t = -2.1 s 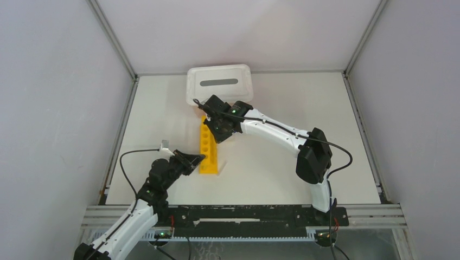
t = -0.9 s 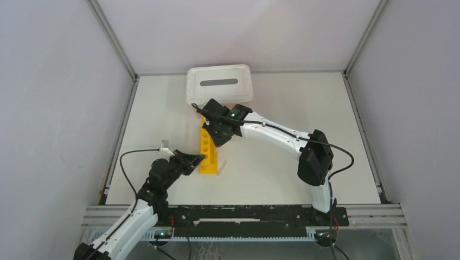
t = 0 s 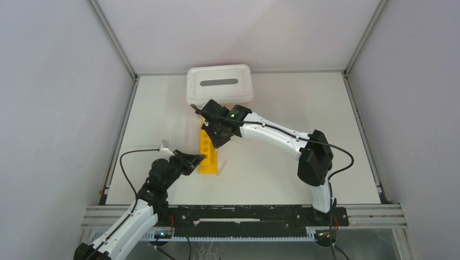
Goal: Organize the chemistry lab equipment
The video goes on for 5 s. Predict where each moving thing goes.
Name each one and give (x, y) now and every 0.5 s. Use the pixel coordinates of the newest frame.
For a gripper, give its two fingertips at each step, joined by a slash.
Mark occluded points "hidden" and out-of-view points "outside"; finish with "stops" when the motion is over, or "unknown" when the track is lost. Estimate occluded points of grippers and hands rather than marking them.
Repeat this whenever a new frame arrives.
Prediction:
robot's right gripper: (216, 145)/(217, 145) (217, 145)/(219, 144) (217, 146)/(218, 145) (217, 146)/(218, 145) (214, 148)/(221, 144) (223, 149)/(230, 144) (230, 166)/(236, 162) (219, 169)/(226, 165) (217, 172)/(224, 168) (215, 172)/(222, 168) (220, 171)/(226, 169)

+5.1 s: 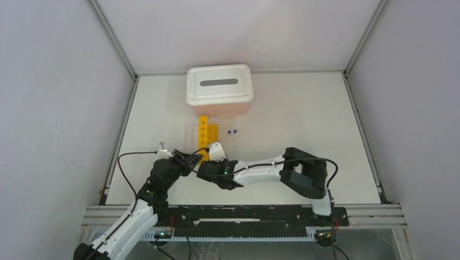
robot's left gripper: (199, 159)/(201, 156) (198, 159)/(201, 156) (196, 164)/(201, 158) (195, 161)/(200, 155) (194, 156)/(198, 152) (201, 160)/(204, 157) (206, 166)/(210, 163) (207, 167)/(210, 164) (207, 168)/(211, 164) (210, 169)/(213, 165) (212, 168)/(214, 165)

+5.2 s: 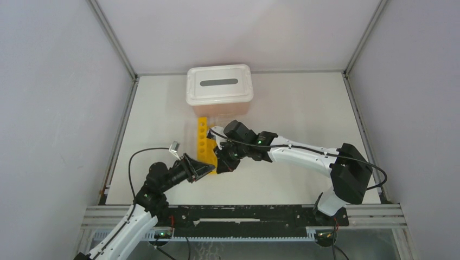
clear test tube: (215, 169) (214, 169) (214, 167) (214, 163) (214, 158) (213, 156) (213, 155) (213, 155) (213, 155) (214, 153) (215, 150)
robot's left gripper: (212, 168)/(214, 166) (213, 165)/(213, 164) (212, 162)/(212, 162) (210, 158)/(210, 157) (207, 154)/(207, 153) (206, 152)/(206, 151) (206, 151)/(206, 150) (207, 151)/(206, 149) (207, 151)/(207, 150) (208, 153)/(206, 148) (205, 155)/(205, 150)
robot's right gripper: (218, 170)/(218, 170) (218, 170)/(218, 170) (216, 169)/(218, 166) (218, 164)/(223, 158) (219, 161)/(224, 155) (212, 157)/(217, 152) (212, 156)/(216, 152) (212, 156)/(214, 154) (213, 156)/(213, 155) (214, 157)/(215, 156) (218, 149)/(219, 149)

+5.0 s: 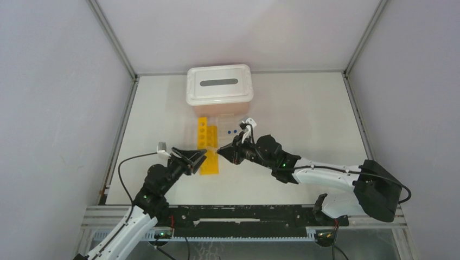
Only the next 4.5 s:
robot's left gripper: (205, 155)/(205, 150) (198, 153)/(199, 148) (187, 155)/(190, 149) (190, 157)/(193, 152) (192, 155)/(194, 151) stops
robot's right gripper: (218, 150)/(219, 150) (224, 136)/(225, 136) (225, 143)/(226, 142) (217, 151)/(218, 150) (216, 154)/(217, 153) stops

